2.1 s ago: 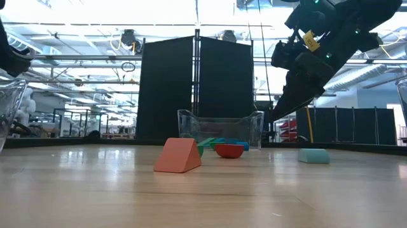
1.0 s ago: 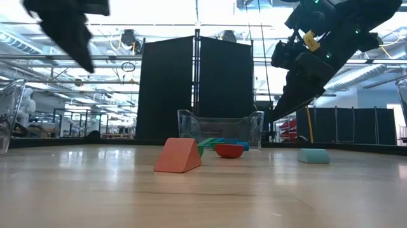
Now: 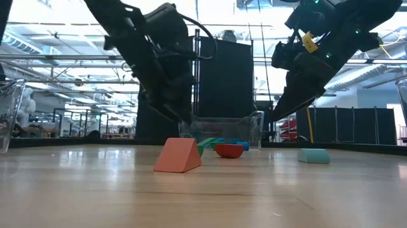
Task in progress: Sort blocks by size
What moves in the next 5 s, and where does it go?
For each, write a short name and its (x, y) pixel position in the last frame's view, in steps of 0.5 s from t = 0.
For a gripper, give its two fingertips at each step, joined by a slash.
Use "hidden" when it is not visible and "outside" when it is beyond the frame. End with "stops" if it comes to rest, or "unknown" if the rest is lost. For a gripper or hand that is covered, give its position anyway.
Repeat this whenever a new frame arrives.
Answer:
blue cube block: hidden hidden hidden hidden (149, 96) (90, 71) hidden hidden hidden hidden hidden
robot's left gripper: (180, 116)/(190, 116) (182, 134)/(194, 134) (186, 141)/(195, 143) (187, 140)/(191, 141) (164, 99)/(167, 99) (95, 69)/(96, 67) outside outside outside outside outside
robot's right gripper: (272, 116)/(273, 120) (272, 116)/(273, 120) (272, 116)/(273, 120) (273, 117)/(274, 121) (277, 120)/(277, 123) (275, 119)/(276, 122) (274, 118)/(275, 121) (271, 115)/(272, 119) (266, 110)/(267, 114) (266, 110)/(267, 115) (252, 119)/(256, 118)

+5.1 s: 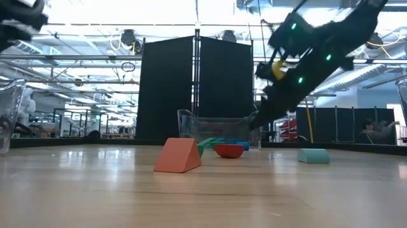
blue cylinder block: (241, 146) (241, 146) (241, 146) (241, 146) (241, 146) hidden (198, 85) (184, 58) (183, 51) (182, 47) (181, 44)
robot's left gripper: outside (72, 39)/(68, 38) (74, 40)/(71, 39) (74, 40)/(71, 38) (75, 40)/(71, 38) (87, 33)/(82, 30) (130, 13)/(122, 19) (164, 30)/(159, 37) (183, 34)/(176, 39) (191, 27)/(186, 31) (191, 27)/(186, 31)
robot's right gripper: (249, 126)/(254, 125) (239, 135)/(250, 138) (239, 145)/(252, 146) (232, 148)/(245, 149) (235, 150)/(243, 151) (230, 139)/(238, 140) (192, 74)/(196, 84) (184, 48)/(186, 60) (184, 40)/(185, 54) (184, 36)/(185, 51) (184, 30)/(184, 46)

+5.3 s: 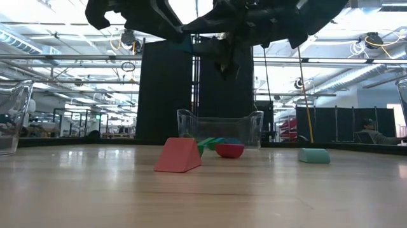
blue cylinder block: (181, 43) (116, 57) (48, 66) (3, 67) hidden hidden hidden hidden hidden hidden hidden
robot's left gripper: (190, 28)/(187, 31) (149, 35)/(145, 36) (48, 60)/(39, 58) outside outside outside outside outside (5, 42)/outside (16, 42)/outside (25, 41)/(10, 36)
robot's right gripper: (184, 30)/(184, 46) (183, 42)/(185, 60) (202, 92)/(210, 95) (208, 101)/(216, 103) (210, 148)/(217, 143) (215, 141)/(222, 134) (216, 141)/(222, 135) (210, 139)/(217, 134) (222, 140)/(227, 128) (214, 137)/(220, 128) (219, 141)/(222, 127)

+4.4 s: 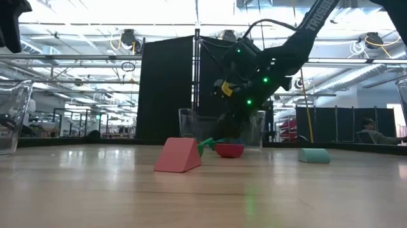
green half-cylinder block: (216, 146) (217, 146) (217, 146) (217, 146) (217, 146) (217, 145) (215, 144) (213, 143) (188, 111) (174, 83) (171, 66)
robot's left gripper: (16, 42)/outside (24, 41)/(9, 36) (29, 41)/(16, 35) (34, 39)/(21, 34) (33, 38)/(21, 32) (37, 38)/(26, 32) (37, 38)/(26, 31) (38, 37)/(28, 31) (82, 18)/(73, 17) (113, 32)/(106, 44) (148, 40)/(143, 50)
robot's right gripper: (215, 138)/(222, 128) (216, 140)/(221, 128) (218, 144)/(223, 134) (217, 151)/(233, 147) (205, 150)/(223, 153) (205, 149)/(222, 149) (209, 146)/(226, 145) (211, 148)/(221, 148) (181, 121)/(190, 127) (161, 69)/(163, 86) (162, 57)/(161, 76)

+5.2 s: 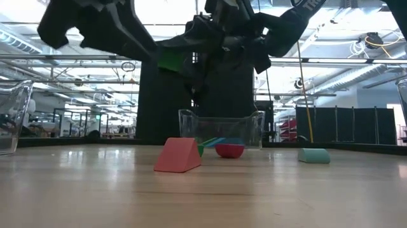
green half-cylinder block: (171, 61) (172, 62) (172, 63) (153, 51) (65, 51) hidden hidden hidden hidden hidden hidden
red half-cylinder block: (230, 151) (230, 151) (230, 151) (230, 151) (230, 151) (230, 151) (230, 151) (230, 151) (230, 151) (230, 151) (214, 135)
robot's left gripper: (159, 39)/(153, 48) (173, 50)/(169, 59) (177, 58)/(176, 62) (161, 48)/(159, 51) (74, 51)/(65, 48) outside outside outside outside (5, 55)/outside (78, 21)/(65, 21)
robot's right gripper: (162, 48)/(160, 68) (162, 48)/(160, 68) (164, 47)/(161, 68) (163, 46)/(162, 68) (189, 94)/(192, 107) (219, 124)/(217, 129) (260, 143)/(241, 140) (248, 143)/(226, 133) (242, 156)/(223, 148) (238, 155)/(224, 150) (229, 144)/(222, 145)

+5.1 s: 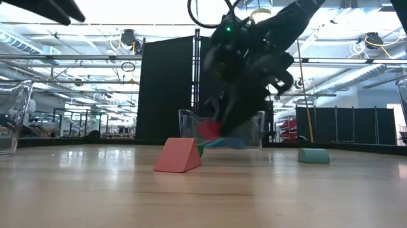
red half-cylinder block: (211, 130) (174, 79) (169, 69) (167, 64) (167, 65) (143, 60) (120, 55) (85, 46) (20, 25) hidden hidden
robot's left gripper: (86, 13)/(72, 15) (123, 6)/(110, 15) (150, 27)/(138, 35) (169, 38)/(156, 44) (177, 58)/(164, 66) (178, 63)/(172, 67) (162, 50)/(156, 53) (98, 48)/(88, 46) (21, 17)/outside outside outside
robot's right gripper: (221, 134)/(214, 137) (179, 81)/(174, 89) (172, 70)/(168, 79) (169, 64)/(165, 74) (169, 63)/(164, 73) (169, 63)/(165, 73) (170, 79)/(167, 86) (197, 117)/(191, 122) (196, 113)/(187, 117) (202, 117)/(185, 118) (198, 132)/(178, 129)

